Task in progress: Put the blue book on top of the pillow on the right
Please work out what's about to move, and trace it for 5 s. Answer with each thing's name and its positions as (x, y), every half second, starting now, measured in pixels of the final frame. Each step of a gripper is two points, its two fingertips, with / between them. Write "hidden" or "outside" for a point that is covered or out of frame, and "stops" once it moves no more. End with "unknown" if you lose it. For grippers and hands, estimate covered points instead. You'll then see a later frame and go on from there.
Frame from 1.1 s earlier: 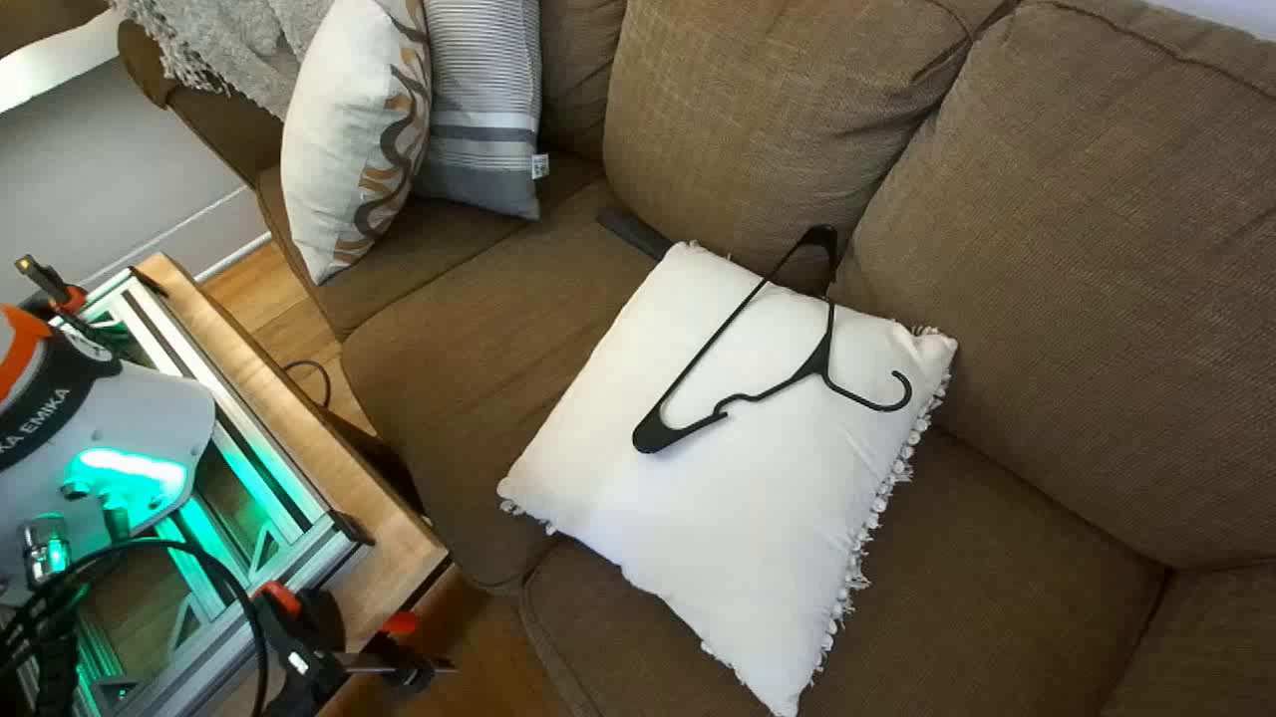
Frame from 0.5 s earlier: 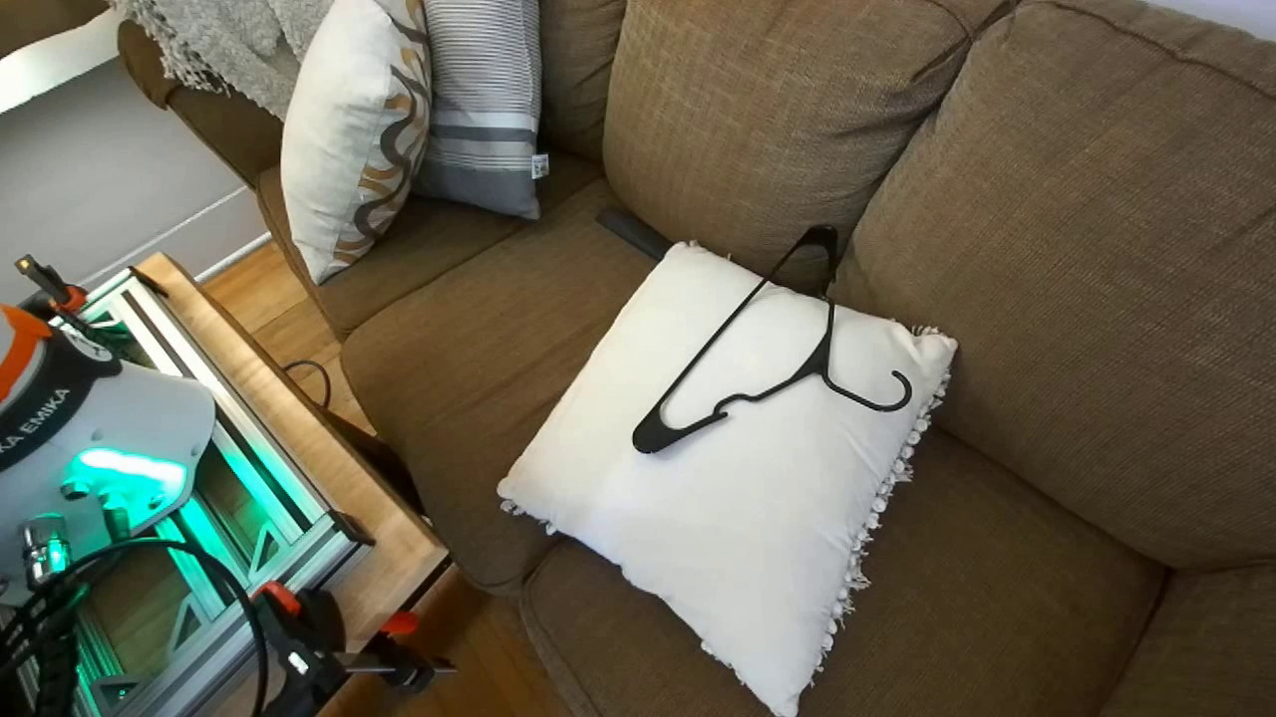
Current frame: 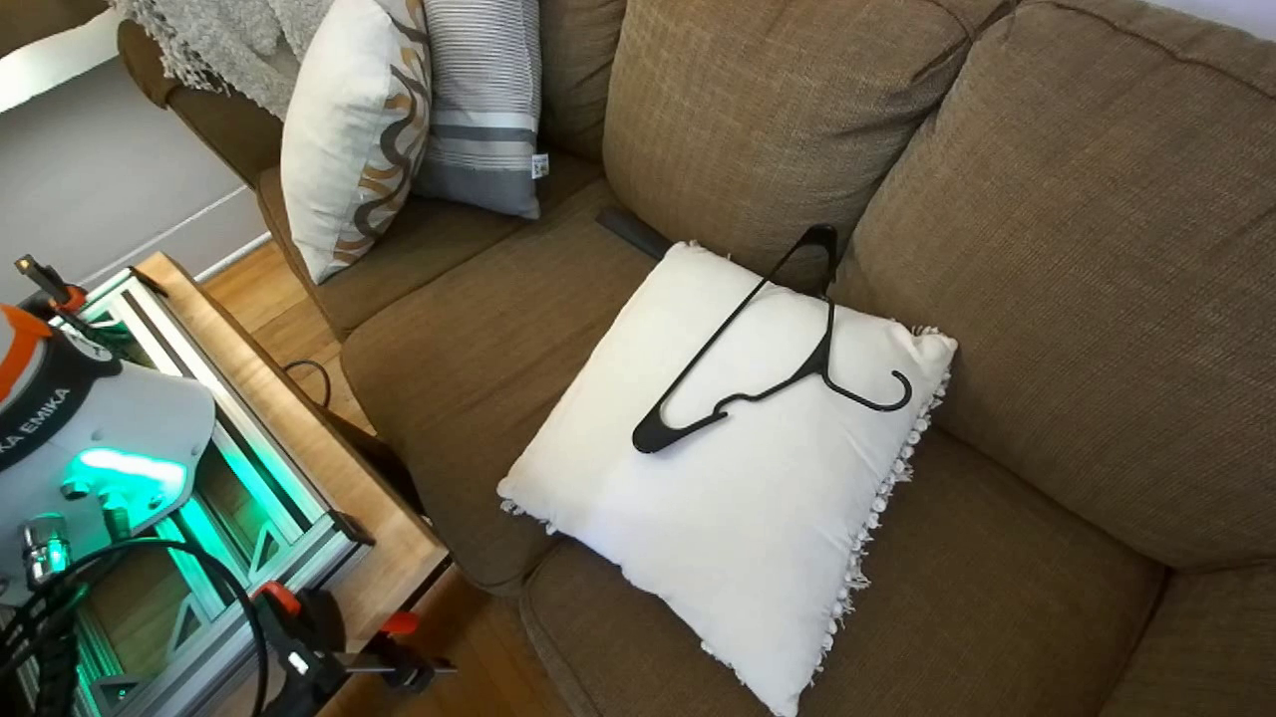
gripper: outside outside outside outside outside outside outside outside outside outside (685, 71)/(689, 62)

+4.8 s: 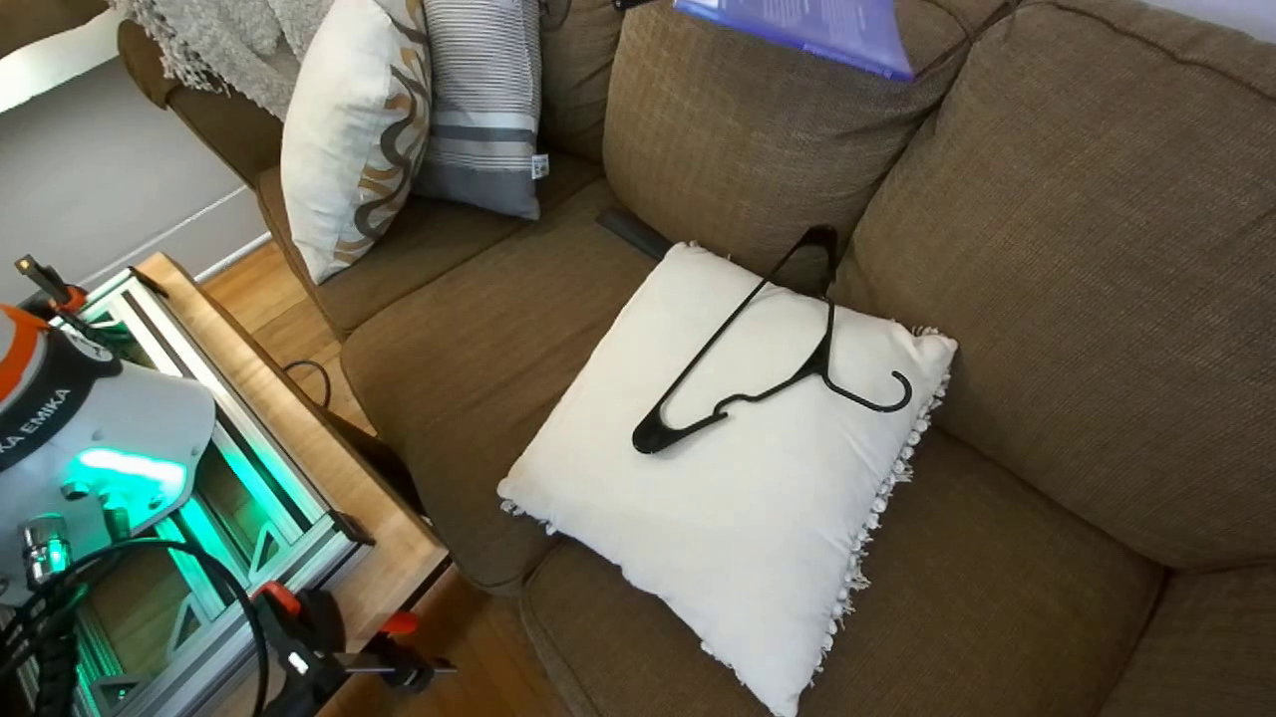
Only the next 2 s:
blue book: (795, 4) (732, 137) (700, 185) (674, 272) (706, 259)
gripper: outside (666, 134)/(669, 127) (653, 139)/(657, 133) (635, 221)/(638, 216) (668, 200)/(676, 184)

